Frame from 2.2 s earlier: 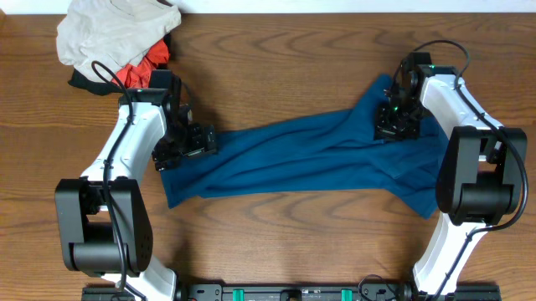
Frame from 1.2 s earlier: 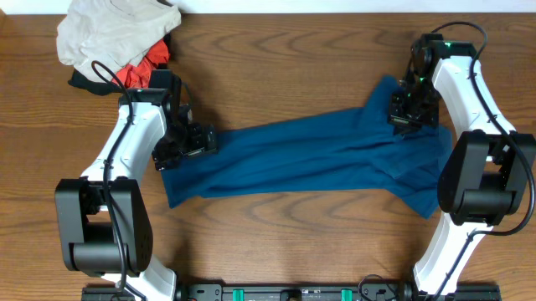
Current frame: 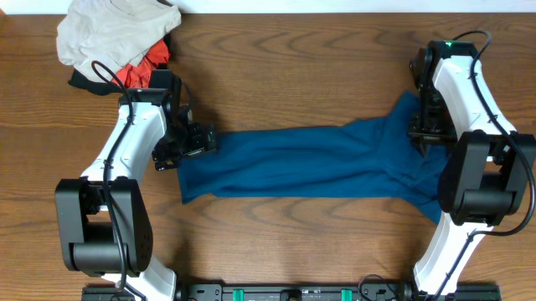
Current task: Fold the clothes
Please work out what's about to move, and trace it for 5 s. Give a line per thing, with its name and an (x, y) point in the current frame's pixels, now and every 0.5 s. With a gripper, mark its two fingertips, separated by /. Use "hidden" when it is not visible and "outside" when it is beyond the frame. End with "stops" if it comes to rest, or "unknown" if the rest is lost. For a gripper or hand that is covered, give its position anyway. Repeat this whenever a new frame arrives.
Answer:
robot's left gripper: (184, 153)/(221, 142) (201, 153)/(233, 143) (222, 150)/(249, 145) (245, 153)/(273, 150) (242, 168)/(270, 164) (214, 164)/(242, 157) (206, 157)/(234, 151) (179, 140)/(212, 134) (164, 159)/(196, 148) (178, 168)/(206, 155) (185, 169)/(211, 156)
robot's right gripper: (428, 156)/(447, 158) (347, 137)/(363, 139) (328, 145)/(345, 145) (331, 153)/(348, 153) (352, 155)/(371, 157) (370, 156)/(391, 160) (379, 156)/(401, 162) (400, 132)/(430, 140) (406, 127)/(448, 137) stops

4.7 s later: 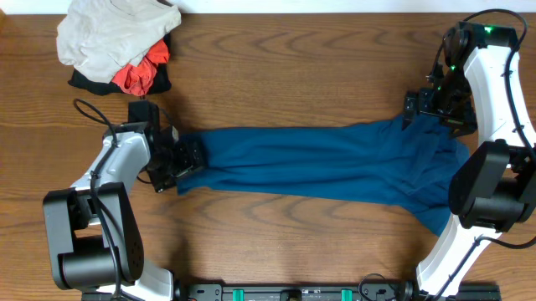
blue polo shirt: (342, 166) (342, 166) (332, 165) (319, 164) (321, 164) (333, 164) (337, 164) stops
robot's left gripper: (182, 170)/(209, 157) (190, 165)/(211, 154) (200, 160)/(201, 160) (163, 162)/(164, 162) (191, 137)/(192, 137) (252, 148)/(254, 148) (271, 155)/(274, 155) (288, 153)/(290, 153) (300, 159)/(303, 160) (289, 158)/(328, 163) (254, 148)/(295, 149)
robot's right gripper: (406, 128)/(448, 138) (407, 125)/(449, 135) (412, 114)/(456, 125) (419, 108)/(465, 120) (419, 109)/(465, 121) (419, 108)/(465, 120) (419, 108)/(465, 120) (419, 108)/(465, 120) stops

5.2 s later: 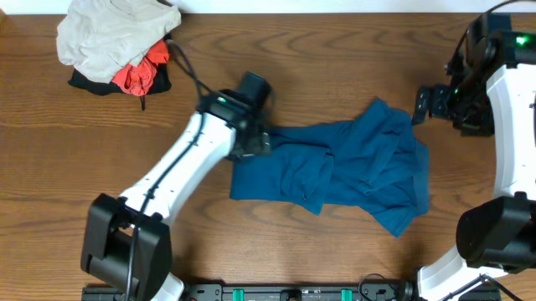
blue polo shirt: (338, 165) (338, 165) (338, 165) (338, 165) (337, 165) (335, 166) (334, 166) (340, 164) (347, 160) (336, 160) (325, 159)
robot's left gripper: (227, 144)/(267, 140) (209, 147)/(249, 139) (209, 147)/(249, 140) (208, 147)/(249, 140) (208, 148)/(248, 140) (208, 148)/(248, 141) (208, 148)/(248, 141) (208, 148)/(248, 141) (208, 148)/(248, 140) (184, 146)/(223, 135) (141, 154)/(177, 133)
robot's right gripper: (416, 122)/(461, 134) (410, 141)/(446, 158) (414, 157)/(444, 177) (403, 168)/(431, 188) (397, 164)/(421, 183) (390, 172)/(403, 184) (393, 185)/(394, 185) (400, 183)/(400, 183) (414, 153)/(415, 154) (373, 145)/(373, 145) (333, 148)/(333, 148)

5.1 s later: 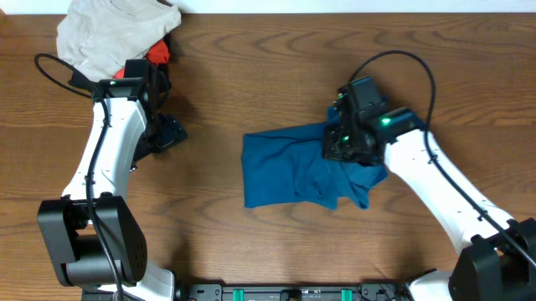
blue polo shirt: (322, 159) (296, 157) (281, 159) (272, 162) (264, 169) (261, 172) (261, 172) (261, 172) (261, 172) (260, 172) (255, 173)
robot's left gripper: (141, 154)/(177, 133) (142, 151)/(178, 130) (143, 154)/(178, 133) (142, 161)/(178, 141) stops
robot's right gripper: (328, 150)/(328, 150) (306, 143)/(306, 143) (294, 143)/(295, 143) (265, 167)/(266, 167) (228, 187)/(246, 180) (217, 188)/(255, 168) (278, 129)/(321, 123) (263, 153)/(302, 156) (249, 162)/(288, 172) (249, 151)/(270, 158) (242, 149)/(242, 149)

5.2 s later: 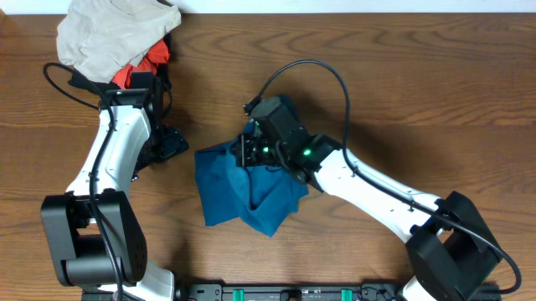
blue polo shirt: (254, 173) (247, 176) stops
robot's left gripper: (142, 164)/(178, 144) (142, 164)/(178, 144) (142, 164)/(178, 143) (142, 164)/(178, 144) (142, 163)/(178, 143) (119, 171)/(150, 143) (91, 188)/(115, 154) stops
robot's right gripper: (233, 149)/(233, 149) (208, 159)/(208, 159) (190, 175)/(199, 174) (212, 173)/(236, 163) (244, 199)/(257, 174) (230, 229)/(237, 202) (230, 234)/(235, 212) (231, 243)/(233, 226) (229, 227)/(232, 207) (234, 226)/(237, 208) (235, 220)/(236, 219)

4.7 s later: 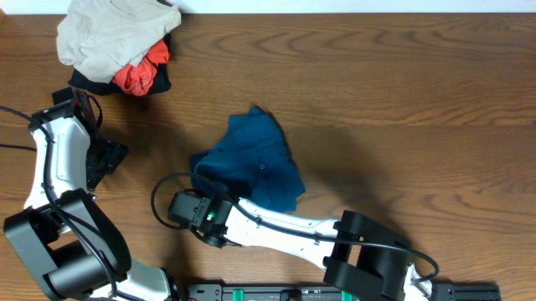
blue polo shirt: (245, 176) (245, 176) (239, 181) (233, 185) stops
robot's left gripper: (91, 188)/(116, 155) (91, 188)/(116, 155) (91, 188)/(116, 155) (91, 188)/(116, 155) (91, 188)/(116, 155) (100, 165)/(134, 136) (181, 164)/(223, 156) (200, 187)/(237, 183) (180, 198)/(217, 189) (191, 197)/(226, 190) (198, 197)/(222, 193)
robot's right gripper: (237, 227)/(239, 209) (234, 219)/(234, 219) (206, 206)/(206, 206) (186, 211)/(186, 211) (176, 217)/(195, 186) (279, 90)/(327, 79) (355, 73)/(400, 81) (352, 71)/(397, 78) (352, 74)/(397, 78) stops

